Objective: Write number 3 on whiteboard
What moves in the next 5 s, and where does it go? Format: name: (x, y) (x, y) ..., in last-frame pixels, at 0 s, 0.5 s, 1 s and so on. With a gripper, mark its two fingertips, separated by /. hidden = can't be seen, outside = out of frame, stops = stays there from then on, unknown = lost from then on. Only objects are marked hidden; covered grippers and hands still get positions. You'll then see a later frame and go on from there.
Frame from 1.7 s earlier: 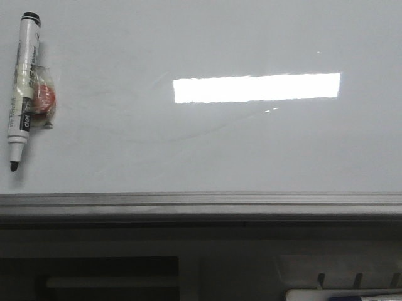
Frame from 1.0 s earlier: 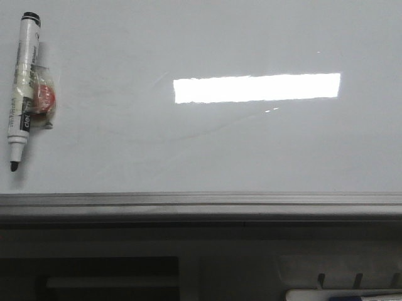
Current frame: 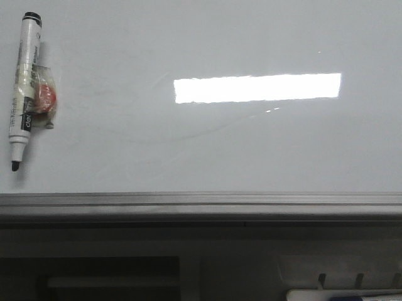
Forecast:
white marker with taped red magnet: (24, 90) (24, 90) (24, 90) (24, 90) (24, 90) (24, 90) (25, 92) (45, 94) (79, 97) (115, 101) (132, 108)
left gripper: outside outside outside outside outside outside (44, 129)/(21, 122) (57, 151)/(35, 141) (72, 164)/(53, 147) (89, 172)/(74, 145) (102, 181)/(90, 145)
right gripper: outside outside outside outside outside outside outside outside outside (197, 134)/(223, 125) (186, 128)/(212, 120)

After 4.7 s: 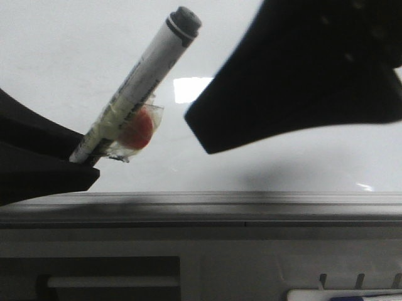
white marker with taped red magnet: (129, 102) (135, 113) (140, 123) (147, 108) (153, 55) (160, 2) (177, 19) (193, 37) (170, 72) (128, 95) (150, 80)
left gripper: (96, 176)/(83, 144) (107, 185)/(95, 145) (117, 194)/(107, 145) (123, 199)/(114, 145) outside outside outside outside outside outside (107, 136)/(85, 93)
right gripper: (197, 134)/(223, 125) (179, 123)/(205, 117) (162, 112)/(187, 108) (151, 105)/(176, 103) outside outside outside outside (169, 46)/(193, 45) (121, 73)/(149, 72) (147, 50)/(177, 51)

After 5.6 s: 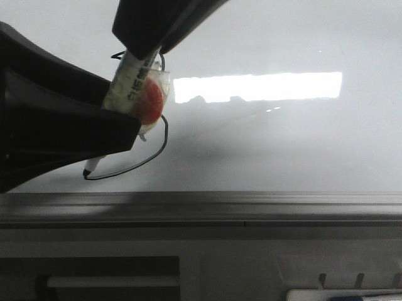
white marker with taped red magnet: (131, 80) (126, 72) (90, 74) (41, 86) (38, 89) (42, 87) stops
left gripper: (136, 133)/(111, 98) (133, 125)/(106, 99) (102, 118)/(69, 80) (63, 114)/(22, 49) (45, 118)/(21, 48) (15, 119)/(27, 43) outside outside outside outside outside
right gripper: (127, 46)/(161, 47) (122, 36)/(156, 39) (69, 34)/(170, 26) outside outside outside outside outside outside outside outside

